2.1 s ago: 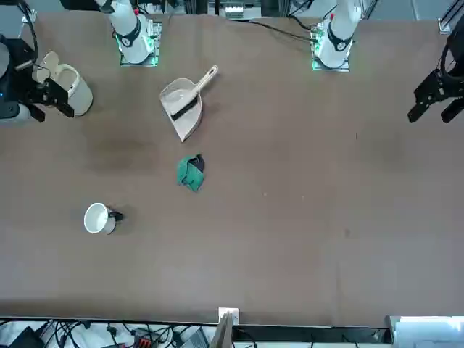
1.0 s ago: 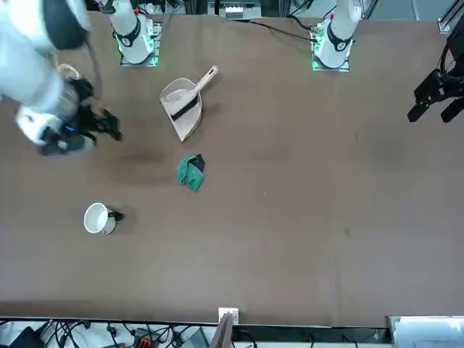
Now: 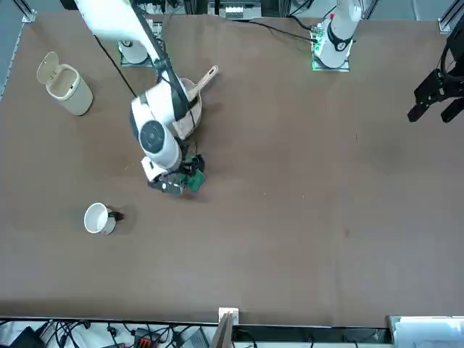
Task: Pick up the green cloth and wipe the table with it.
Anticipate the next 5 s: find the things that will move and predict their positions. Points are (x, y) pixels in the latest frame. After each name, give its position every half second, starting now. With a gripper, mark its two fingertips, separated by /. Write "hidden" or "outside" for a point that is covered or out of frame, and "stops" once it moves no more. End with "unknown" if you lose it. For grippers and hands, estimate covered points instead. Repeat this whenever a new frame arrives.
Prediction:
green cloth: (191, 173) (191, 173) (191, 173) (185, 170) (174, 166) (149, 161) (130, 159) (112, 157) (124, 160) (143, 164) (132, 158)
left gripper: (186, 172)/(202, 169) (188, 173)/(202, 176) (192, 173)/(202, 179) (187, 170)/(195, 175) (177, 167)/(183, 169) (154, 161)/(159, 163) (136, 157)/(140, 159) (117, 154)/(121, 155) (127, 157)/(132, 159) (148, 161)/(152, 163) (137, 154)/(142, 155)

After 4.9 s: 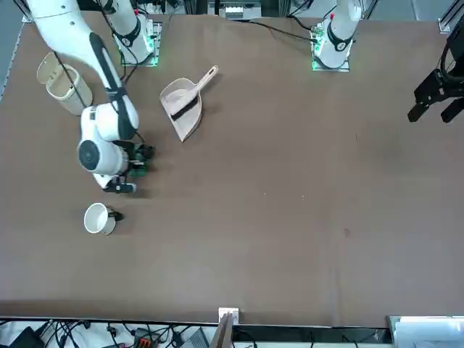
green cloth: (139, 159) (110, 154) (124, 156) (154, 166) (154, 168) (135, 165) (133, 164) (151, 168) (163, 173) (179, 167) (185, 171)
left gripper: (144, 155)/(149, 157) (116, 149)/(120, 151) (128, 151)/(132, 153) (158, 162)/(162, 165) (159, 165)/(163, 167) (141, 161)/(145, 163) (138, 160)/(142, 161) (155, 164)/(159, 166) (170, 169)/(174, 170) (184, 162)/(188, 164) (188, 167)/(194, 169)

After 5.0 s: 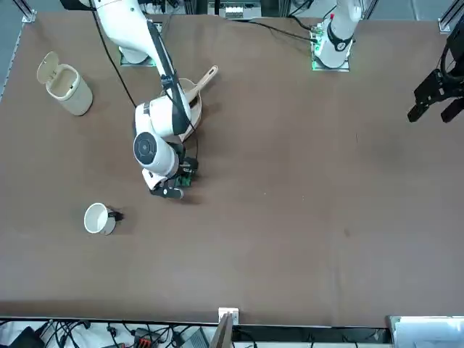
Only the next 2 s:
left gripper: (188, 167)/(194, 169) (168, 175)/(180, 176) (140, 180)/(158, 179) (92, 169)/(117, 169) (66, 159)/(94, 159)

